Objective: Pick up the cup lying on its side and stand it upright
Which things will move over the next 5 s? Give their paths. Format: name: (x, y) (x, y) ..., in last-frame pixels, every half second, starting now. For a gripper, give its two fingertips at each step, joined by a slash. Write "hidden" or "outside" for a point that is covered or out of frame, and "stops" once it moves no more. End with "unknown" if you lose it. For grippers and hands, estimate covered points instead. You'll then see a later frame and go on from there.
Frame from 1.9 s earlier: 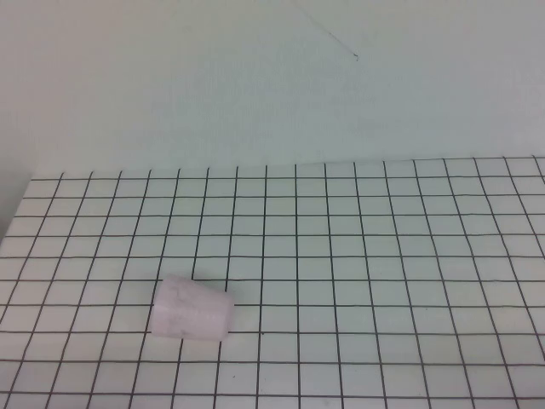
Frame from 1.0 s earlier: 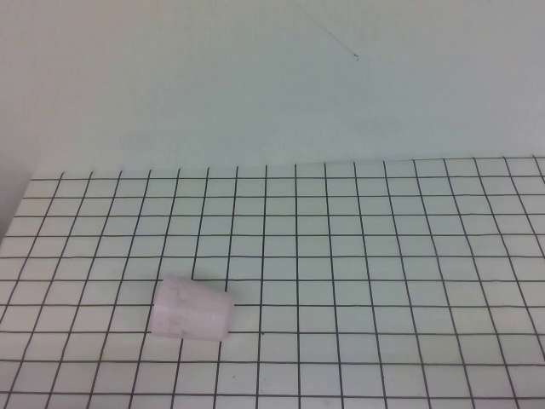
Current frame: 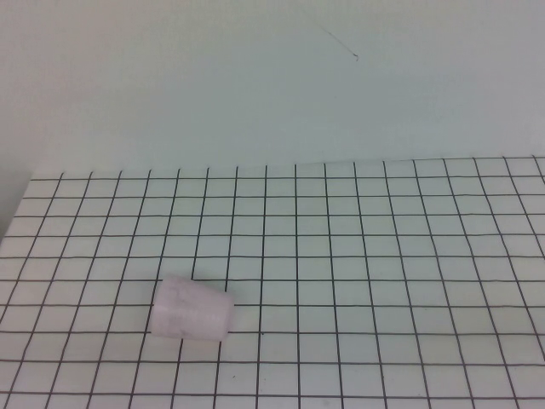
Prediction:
pink cup: (192, 309) (192, 309) (192, 309) (192, 309) (192, 309) (192, 309) (192, 309) (263, 287) (334, 264) (396, 255) (442, 268)
robot's left gripper: outside outside outside (88, 271)/(88, 271) (136, 265)/(170, 259) (136, 261)/(164, 253) (169, 279)/(190, 266) (200, 270)/(200, 270) (313, 257)/(313, 257) (451, 273)/(451, 273) (489, 285)/(489, 285)
robot's right gripper: outside outside outside outside outside outside outside outside outside outside (535, 223)/outside

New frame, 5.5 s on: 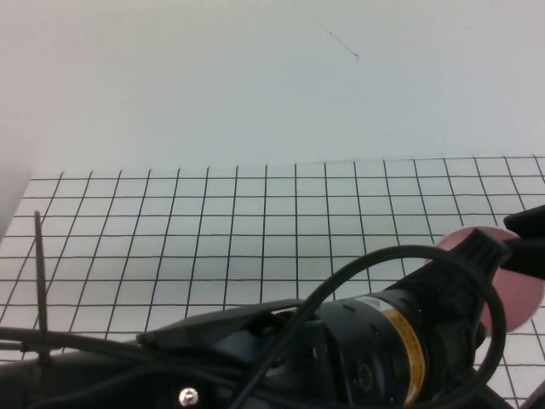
pink cup: (489, 280) (477, 231) (452, 218) (409, 259) (392, 275) stops
robot's left gripper: (507, 287)/(507, 287) outside (404, 228)/(404, 228) (257, 311)/(257, 311) (269, 367)/(269, 367) (271, 292)/(271, 292) (320, 271)/(320, 271) (323, 276)/(323, 277) (324, 277)/(324, 277) (258, 265)/(258, 265) (53, 210)/(54, 210)
robot's right gripper: (493, 245)/(505, 222) (490, 207)/(492, 204) (448, 179)/(450, 178) (399, 240)/(400, 239) (402, 248)/(405, 245) (423, 163)/(442, 147) outside outside outside stops

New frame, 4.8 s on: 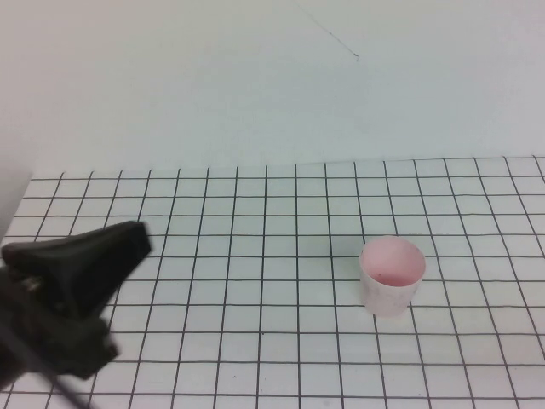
robot's left gripper: (138, 207)/(138, 207) outside outside outside outside outside outside stops

